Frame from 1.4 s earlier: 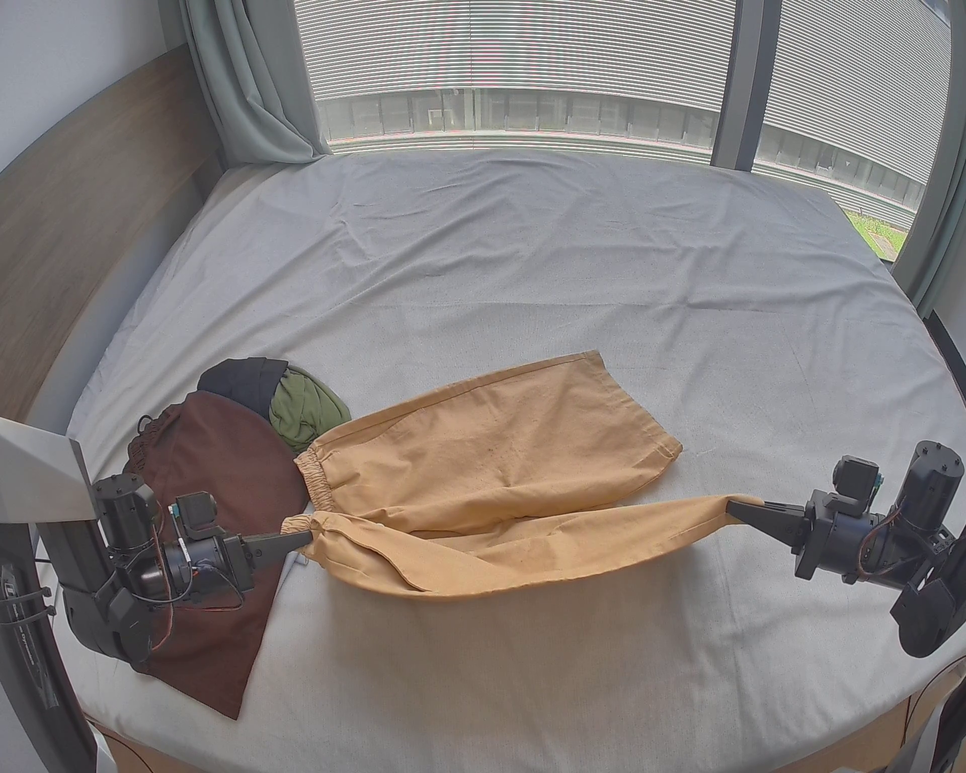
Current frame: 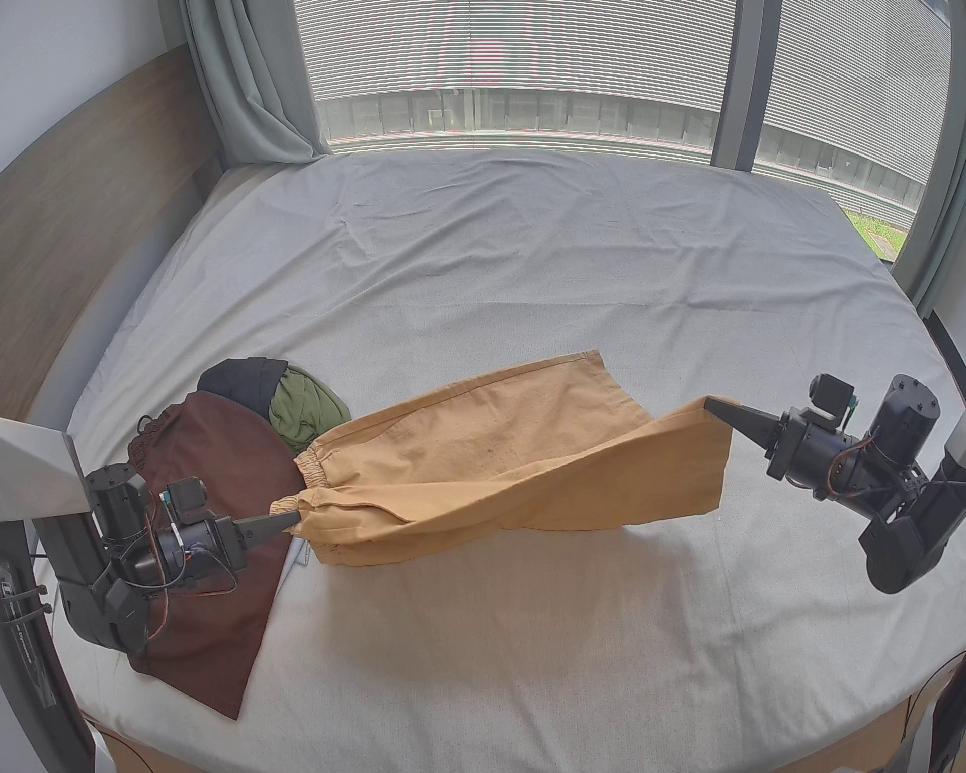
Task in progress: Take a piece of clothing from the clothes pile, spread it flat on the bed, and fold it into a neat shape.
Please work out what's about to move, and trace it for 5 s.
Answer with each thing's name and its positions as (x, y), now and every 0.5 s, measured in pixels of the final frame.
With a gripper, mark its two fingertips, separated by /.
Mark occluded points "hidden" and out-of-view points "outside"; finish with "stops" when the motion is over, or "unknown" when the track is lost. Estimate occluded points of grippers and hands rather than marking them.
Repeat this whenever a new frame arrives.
tan shorts: (509, 470) (505, 465) (501, 460) (498, 456) stops
robot's left gripper: (295, 516)/(297, 517) (290, 495)/(292, 494) (291, 479)/(293, 478) (293, 476)/(295, 475) (299, 466)/(301, 464) (293, 466)/(307, 457) (274, 458)/(303, 438) (278, 449)/(306, 430) (281, 441)/(309, 425) (282, 444)/(313, 443) (285, 452)/(319, 458)
robot's right gripper: (709, 399)/(710, 399) (688, 369)/(689, 369) (674, 350)/(675, 351) (657, 347)/(658, 348) (646, 358)/(647, 359) (640, 355)/(647, 359) (627, 383)/(644, 390) (621, 429)/(645, 429) (633, 470)/(659, 468) (652, 454)/(678, 456) (625, 458)/(654, 473)

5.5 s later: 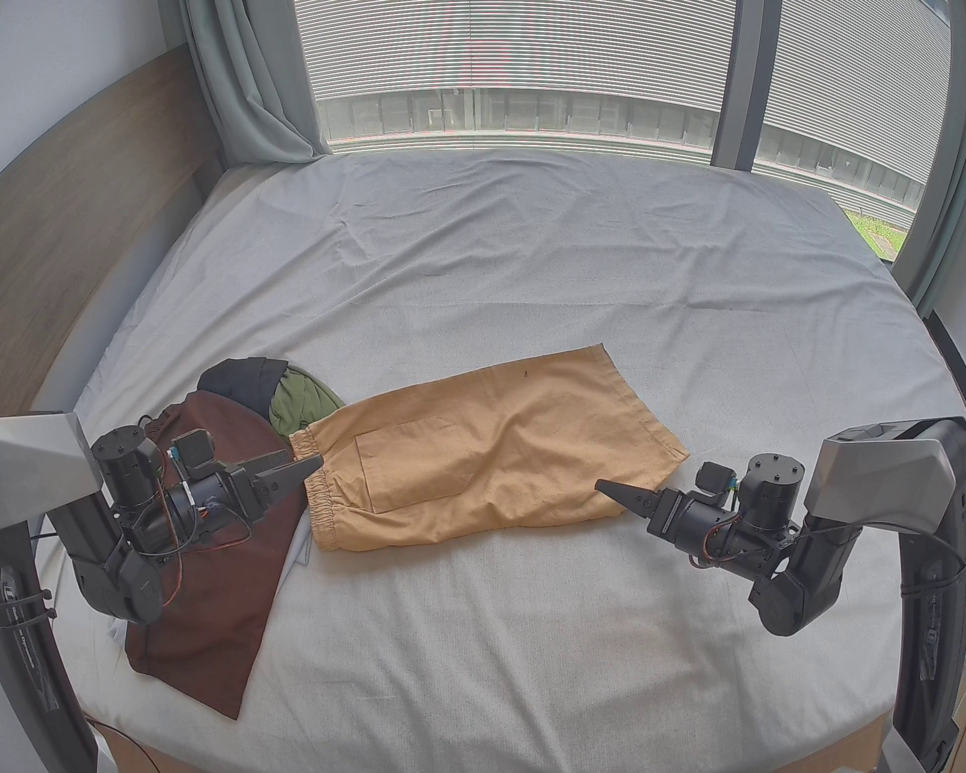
tan shorts: (494, 453) (494, 453) (494, 453) (494, 453) (494, 453) (503, 461) (519, 481) (536, 509) (545, 527) (549, 534) (552, 540)
robot's left gripper: (286, 455)/(320, 461) (286, 457)/(319, 463) (287, 459)/(320, 465) (287, 460)/(320, 465) (287, 461)/(320, 466) (292, 473)/(320, 467) (303, 490)/(331, 496) (301, 492)/(331, 502) (303, 500)/(334, 514) stops
robot's right gripper: (600, 481)/(631, 498) (589, 501)/(622, 517) (568, 483)/(597, 508) (548, 484)/(576, 507) (566, 496)/(568, 498) (583, 502)/(585, 503) (600, 517)/(602, 518) (616, 564)/(618, 564) (626, 597)/(628, 597) (629, 600)/(631, 601) (623, 605)/(639, 609)

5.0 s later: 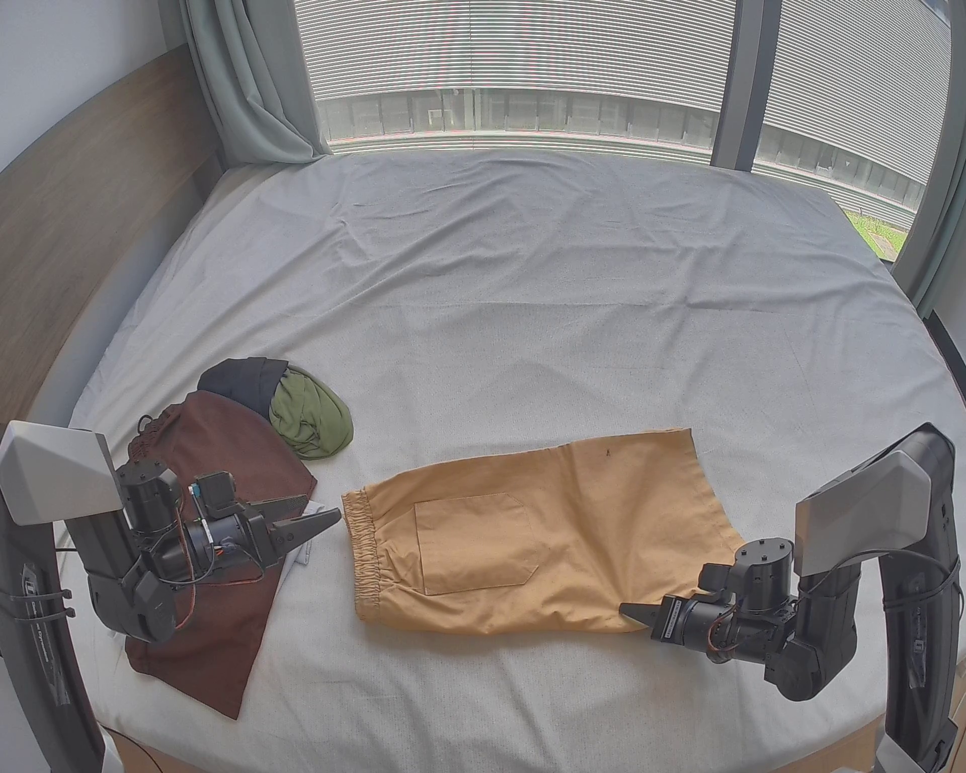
robot's left gripper: (306, 500)/(337, 515) (304, 495)/(336, 514) (306, 496)/(340, 518) (313, 505)/(346, 529) (332, 530)/(365, 553) (344, 553)/(378, 559) (356, 573)/(392, 575) (373, 575)/(407, 559) (376, 576)/(410, 561) (390, 566)/(394, 564) (371, 541)/(374, 539)
robot's right gripper: (623, 605)/(639, 609) (610, 655)/(651, 644) (624, 611)/(659, 598) (634, 577)/(667, 570) (632, 581)/(665, 573) (629, 592)/(663, 585) (626, 597)/(661, 590) (625, 598)/(661, 591) (624, 598)/(660, 591) (625, 596)/(661, 590) (624, 583)/(664, 579)

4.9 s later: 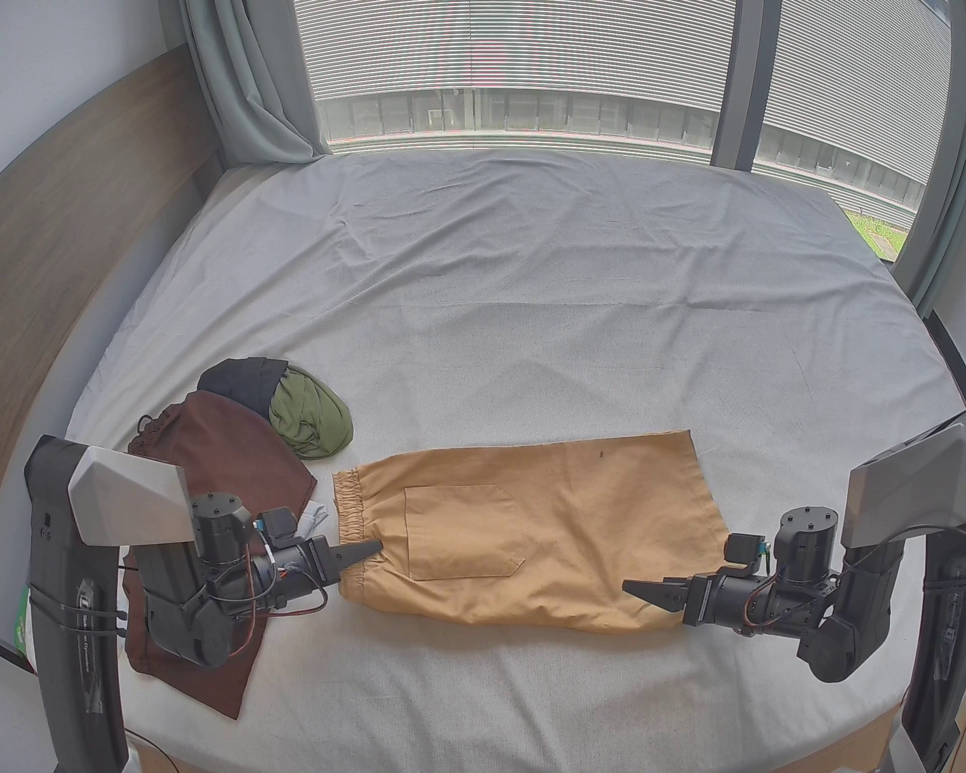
tan shorts: (545, 534) (525, 530) (504, 529) (483, 530) (472, 531) (469, 530) (479, 532) (490, 533) (500, 531) (510, 530) (522, 528)
robot's left gripper: (374, 547)/(378, 545) (351, 521)/(354, 519) (331, 510)/(334, 509) (308, 507)/(310, 506) (293, 503)/(295, 502) (298, 496)/(300, 496) (333, 500)/(335, 500) (360, 505)/(362, 505) (382, 497)/(384, 498) (413, 494)/(415, 495) (442, 493)/(444, 493)
robot's right gripper: (625, 582)/(665, 578) (623, 587)/(662, 584) (619, 586)/(659, 582) (618, 582)/(657, 577) (616, 581)/(656, 576) (616, 581)/(656, 575) (618, 576)/(657, 570) (621, 572)/(660, 566) (622, 568)/(661, 561) (621, 564)/(660, 557) (623, 555)/(661, 549)

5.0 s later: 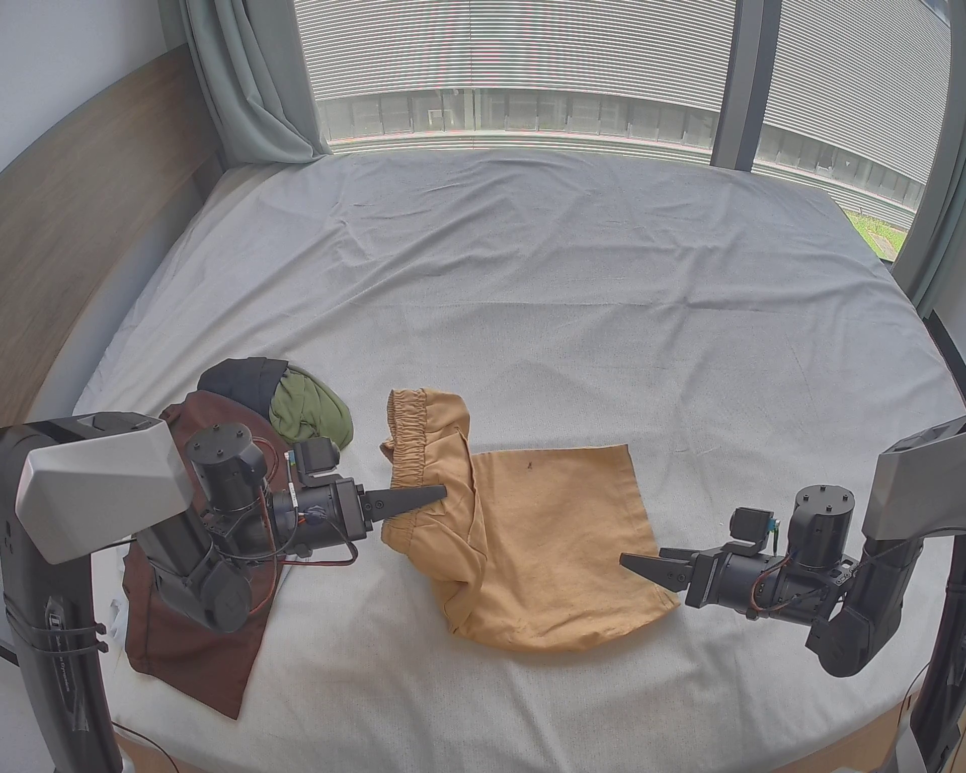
tan shorts: (522, 528) (540, 530) (551, 537) (556, 542) (561, 545) (565, 548) stops
robot's left gripper: (442, 493)/(444, 493) (484, 486)/(486, 485) (519, 505)/(521, 503) (544, 517)/(547, 516) (554, 527)/(560, 526) (538, 518)/(566, 514) (475, 484)/(500, 477) (383, 472)/(398, 479) (366, 474)/(379, 483) (365, 476)/(382, 491) (352, 467)/(371, 489)
robot's right gripper: (623, 555)/(661, 549) (628, 541)/(666, 537) (635, 519)/(671, 519) (636, 504)/(671, 507) (638, 491)/(672, 495) (637, 491)/(671, 495) (614, 519)/(651, 519) (596, 561)/(636, 559) (598, 596)/(640, 589) (598, 607)/(640, 598) (604, 587)/(646, 578)

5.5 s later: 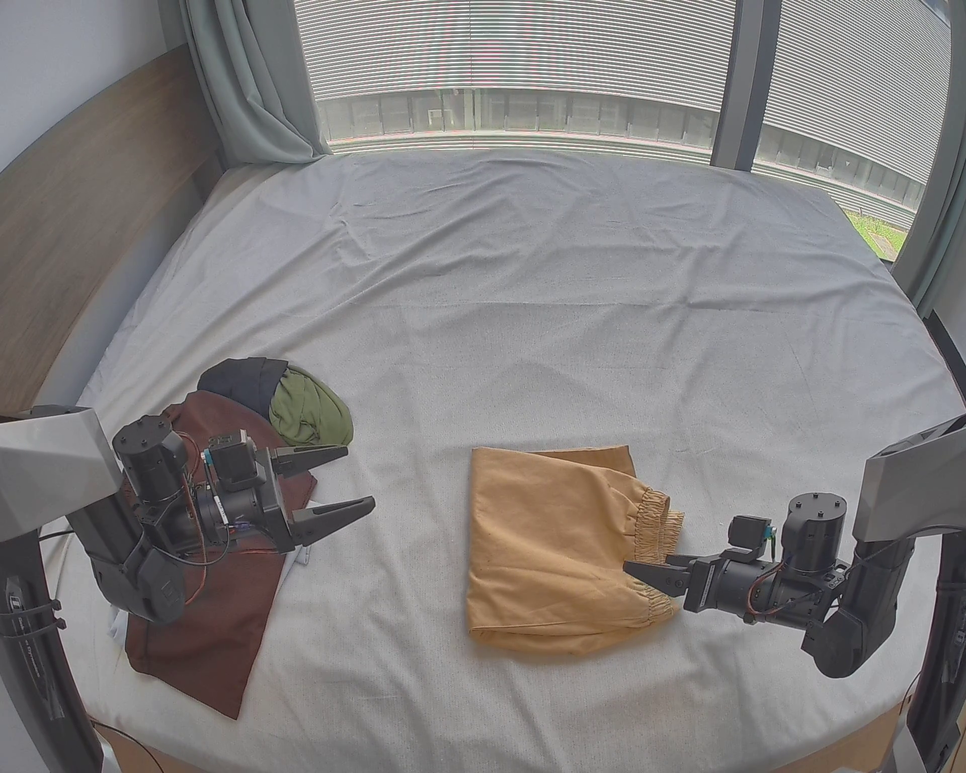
tan shorts: (568, 550) (568, 550) (568, 550) (567, 550) (565, 550) (564, 550) (560, 543) (555, 533) (550, 522) (546, 515) (539, 499)
robot's right gripper: (626, 562)/(667, 555) (650, 565)/(692, 556) (642, 588)/(684, 583) (608, 593)/(648, 597) (602, 587)/(642, 592) (617, 591)/(625, 592) (606, 564)/(614, 564) (599, 532)/(607, 532) (589, 517)/(598, 517) (591, 508)/(598, 509) (584, 477)/(591, 479)

